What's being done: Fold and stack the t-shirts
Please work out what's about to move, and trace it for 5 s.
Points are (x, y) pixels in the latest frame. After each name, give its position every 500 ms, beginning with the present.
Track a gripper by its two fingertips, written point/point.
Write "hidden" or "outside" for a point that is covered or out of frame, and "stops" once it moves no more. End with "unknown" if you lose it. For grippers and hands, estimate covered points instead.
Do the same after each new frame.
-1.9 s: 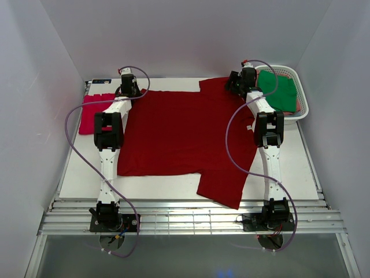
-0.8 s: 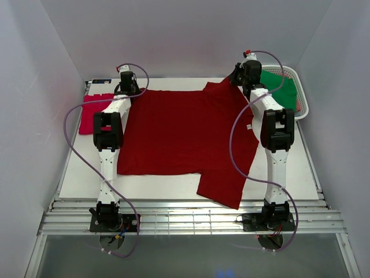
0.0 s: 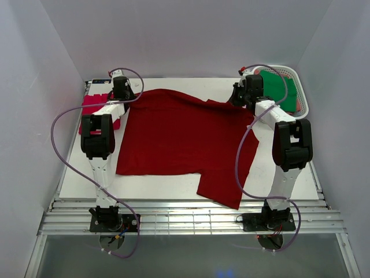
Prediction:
dark red t-shirt: (191, 142) (192, 149) (192, 150) (192, 150) (192, 151) stops
robot's left gripper: (130, 95)/(130, 95) (129, 106)/(129, 106) (128, 109)/(128, 109) (117, 119)/(122, 117) (127, 103)/(127, 103) (133, 117)/(133, 117) (133, 117)/(133, 117) (132, 117)/(132, 117) (130, 118)/(130, 118) (126, 119)/(129, 118) (127, 128)/(129, 128)
robot's right gripper: (231, 100)/(231, 100) (232, 115)/(232, 115) (235, 121)/(235, 121) (238, 131)/(244, 131) (235, 113)/(241, 113) (237, 125)/(243, 125) (242, 125)/(242, 125) (241, 141)/(241, 141) (237, 154)/(239, 154) (227, 136)/(233, 135) (217, 133)/(222, 132)

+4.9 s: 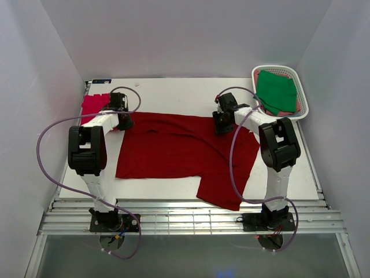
dark red t-shirt: (192, 153) (192, 153) (192, 153) (190, 156) (189, 158) (189, 158) (190, 158) (193, 147) (195, 141) stops
robot's left gripper: (127, 128)/(130, 127) (126, 129)/(129, 128) (125, 128)/(127, 127) (124, 132)/(127, 131) (125, 132)/(128, 131) (130, 112)/(130, 112) (139, 117)/(139, 117) (135, 116)/(135, 116) (136, 106)/(136, 106) (134, 101)/(137, 100) (137, 128)/(139, 127)
robot's right gripper: (217, 133)/(222, 132) (218, 133)/(218, 133) (217, 132)/(217, 132) (206, 160)/(206, 160) (197, 167)/(201, 166) (225, 136)/(226, 136) (235, 135)/(236, 135) (235, 120)/(235, 121) (235, 112)/(235, 112) (236, 106)/(241, 107) (235, 143)/(241, 143)

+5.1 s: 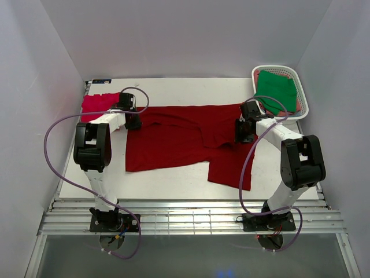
robot's left gripper: (136, 128)/(139, 127) (133, 124)/(135, 123) (133, 118)/(135, 117) (133, 127)/(136, 126) (132, 127)/(135, 126) (132, 126)/(132, 126) (129, 126)/(129, 126) (127, 127)/(127, 127) (127, 127)/(127, 127) (127, 127)/(127, 127) (133, 121)/(135, 120)
robot's right gripper: (236, 142)/(241, 142) (233, 140)/(237, 141) (233, 143)/(235, 144) (233, 144)/(235, 144) (233, 144)/(235, 144) (233, 144)/(235, 144) (234, 145)/(236, 145) (240, 146)/(242, 147) (229, 143)/(237, 144) (229, 151)/(232, 151) (230, 153)/(230, 153)

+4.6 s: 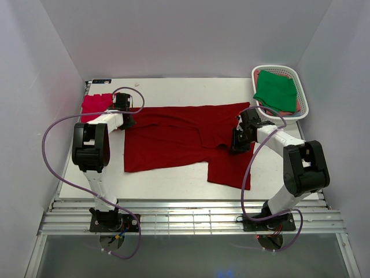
robot's left gripper: (127, 127)/(127, 127) (143, 111)/(146, 110) (191, 130)/(196, 129) (198, 137)/(204, 135) (201, 141)/(206, 140) (202, 141)/(204, 141) (203, 141)/(203, 141) (202, 139)/(202, 139) (199, 140)/(199, 140) (195, 140)/(201, 139) (147, 114)/(152, 112)
robot's right gripper: (230, 153)/(231, 153) (230, 153)/(230, 153) (231, 154)/(231, 154) (231, 155)/(231, 155) (232, 157)/(232, 157) (232, 157)/(232, 157) (235, 155)/(235, 155) (239, 146)/(239, 146) (240, 148)/(241, 148) (236, 130)/(241, 130) (236, 133)/(240, 133)

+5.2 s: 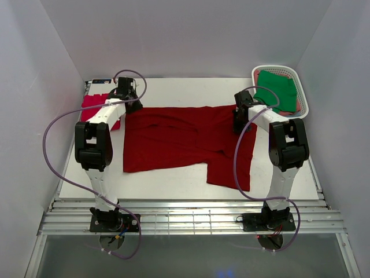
robot's left gripper: (135, 111)/(140, 108) (138, 120)/(143, 118) (135, 120)/(139, 118) (134, 120)/(139, 118) (137, 100)/(142, 98) (149, 125)/(155, 124) (152, 120)/(158, 119) (150, 125)/(156, 124) (152, 125)/(152, 125) (150, 126)/(150, 126) (148, 129)/(153, 129)
robot's right gripper: (236, 133)/(240, 133) (237, 132)/(237, 132) (241, 131)/(241, 131) (242, 131)/(242, 131) (242, 115)/(248, 115) (238, 135)/(243, 135) (237, 142)/(242, 142) (236, 143)/(241, 143) stops

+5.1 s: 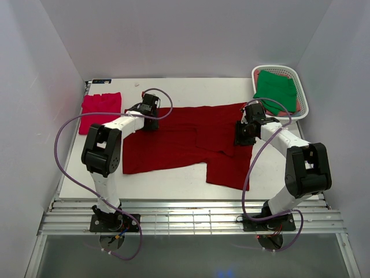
dark red t-shirt: (193, 142) (193, 142) (194, 140) (195, 135) (195, 129) stops
robot's left gripper: (147, 128)/(154, 128) (147, 120)/(147, 120) (136, 127)/(136, 127) (137, 120)/(137, 120) (138, 111)/(141, 111) (127, 132)/(133, 131) (125, 154)/(130, 153) (122, 151)/(128, 149) (122, 155)/(128, 153) (125, 153)/(127, 153) (125, 153)/(127, 152)
robot's right gripper: (234, 144)/(240, 145) (233, 119)/(233, 119) (232, 120)/(232, 120) (235, 116)/(235, 116) (237, 114)/(240, 115) (237, 135)/(244, 135) (242, 168)/(249, 168) (243, 173)/(250, 174) (242, 174)/(250, 175) (242, 180)/(249, 181) (238, 177)/(245, 178)

